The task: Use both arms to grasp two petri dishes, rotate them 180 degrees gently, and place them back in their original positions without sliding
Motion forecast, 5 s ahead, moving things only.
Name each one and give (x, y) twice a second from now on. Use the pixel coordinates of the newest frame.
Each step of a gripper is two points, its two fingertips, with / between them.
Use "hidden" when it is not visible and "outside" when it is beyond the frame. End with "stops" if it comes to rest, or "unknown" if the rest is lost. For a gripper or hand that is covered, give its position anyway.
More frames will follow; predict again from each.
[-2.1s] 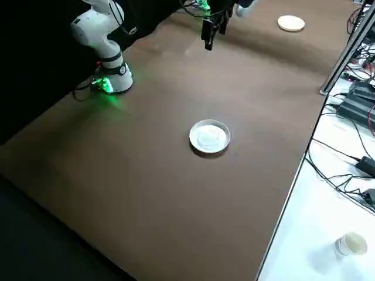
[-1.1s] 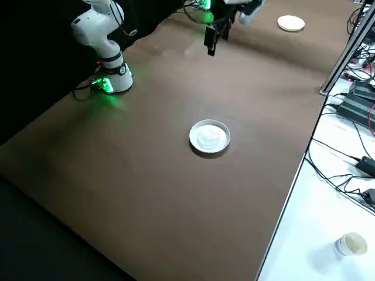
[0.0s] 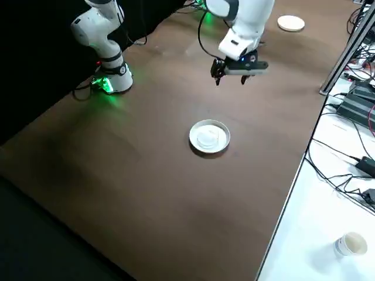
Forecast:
robot's left gripper: outside outside (290, 1)/(303, 4) (287, 11)/(299, 14) (284, 15)/(294, 19) (285, 17)/(291, 19) (283, 18)/(290, 20) (282, 19)/(289, 21) stops
robot's right gripper: (218, 84)/(241, 83) (219, 104)/(240, 110) (218, 118)/(237, 127) (215, 123)/(233, 133) (214, 131)/(230, 142) (211, 133)/(221, 141) (214, 135)/(220, 139) (215, 136)/(220, 140) (214, 138)/(220, 142) (214, 140)/(219, 143) (218, 140)/(218, 140)

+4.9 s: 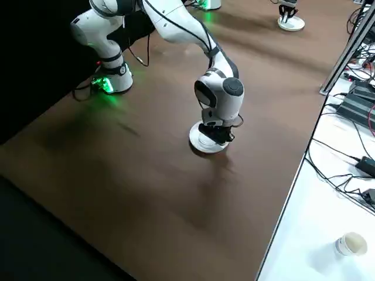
clear petri dish: (209, 136) (214, 131) (220, 127) (219, 127) (217, 129) (216, 128) (215, 121) (214, 114) (217, 114) (222, 117) (226, 119)
clear petri dish: (290, 22) (291, 22) (291, 22) (293, 19) (295, 15) (296, 12) (294, 13) (293, 14) (292, 16) (291, 19) (290, 22)
robot's left gripper: (283, 20)/(286, 21) (284, 20)/(286, 20) (285, 20)/(285, 20) (288, 17)/(289, 17) (290, 14)/(291, 14) (292, 13)/(292, 13) (289, 16)/(289, 16) (296, 16)/(296, 16) (299, 19)/(299, 19) (296, 23)/(296, 23) (296, 24)/(296, 24)
robot's right gripper: (217, 140)/(218, 141) (221, 139)/(222, 139) (229, 130)/(229, 130) (232, 130)/(233, 130) (231, 131)/(231, 131) (226, 127)/(226, 127) (224, 116)/(225, 116) (220, 106)/(221, 105) (220, 105)/(220, 104) (219, 104)/(219, 104) (219, 110)/(219, 109)

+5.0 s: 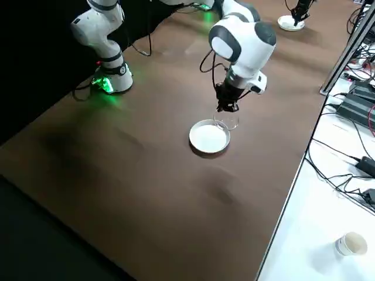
clear petri dish: (226, 119) (222, 123) (217, 128) (213, 131) (211, 134) (209, 137) stops
robot's left gripper: (296, 24)/(296, 24) (296, 24)/(295, 23) (301, 24)/(292, 21) (306, 20)/(297, 14) (308, 6)/(304, 0) outside outside outside outside outside outside
robot's right gripper: (219, 110)/(219, 109) (216, 118)/(215, 117) (208, 121)/(207, 121) (204, 124)/(203, 124) (202, 127)/(201, 127) (202, 129)/(200, 128) (206, 132)/(195, 121) (216, 124)/(203, 109) (224, 113)/(212, 95) (231, 100)/(226, 81) (233, 84)/(241, 67)

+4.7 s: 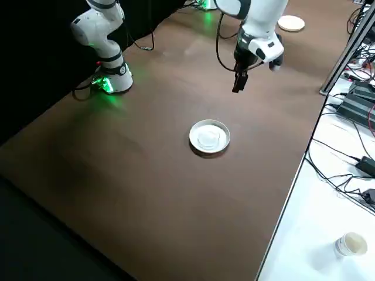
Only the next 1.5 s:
robot's right gripper: (235, 91)/(235, 73) (232, 75)/(243, 59) (232, 61)/(246, 47) (223, 51)/(237, 37)

